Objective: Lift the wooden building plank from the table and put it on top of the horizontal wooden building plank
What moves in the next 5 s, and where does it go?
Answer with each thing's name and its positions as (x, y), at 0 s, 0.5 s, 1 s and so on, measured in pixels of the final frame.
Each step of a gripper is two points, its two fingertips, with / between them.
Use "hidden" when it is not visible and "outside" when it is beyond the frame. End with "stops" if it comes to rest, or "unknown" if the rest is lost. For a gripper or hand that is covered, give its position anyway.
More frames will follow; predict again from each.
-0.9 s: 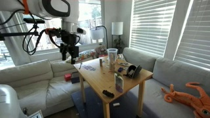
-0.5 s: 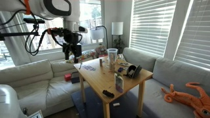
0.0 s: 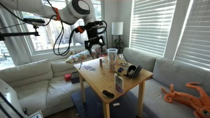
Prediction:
wooden building plank: (101, 63) (101, 63) (101, 63) (101, 63) (101, 63) (101, 63) (99, 61) (98, 56) (99, 54) (110, 53) (112, 54)
light wooden plank: (101, 63) (101, 63) (101, 63) (101, 63) (101, 63) (102, 63) (103, 70) stops
gripper: (103, 52)/(92, 55) (105, 51)/(95, 54) (108, 50)/(99, 53) (105, 55)/(96, 57) (105, 59)/(97, 59) (103, 61)/(98, 61) (101, 60)/(98, 60) (101, 55)/(98, 55) (101, 52)/(99, 52) (114, 51)/(112, 51) (115, 53)/(113, 52)

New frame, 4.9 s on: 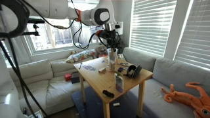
wooden building plank: (112, 53) (113, 57) stops
gripper: (115, 52)/(113, 51) (114, 56)/(113, 54) stops

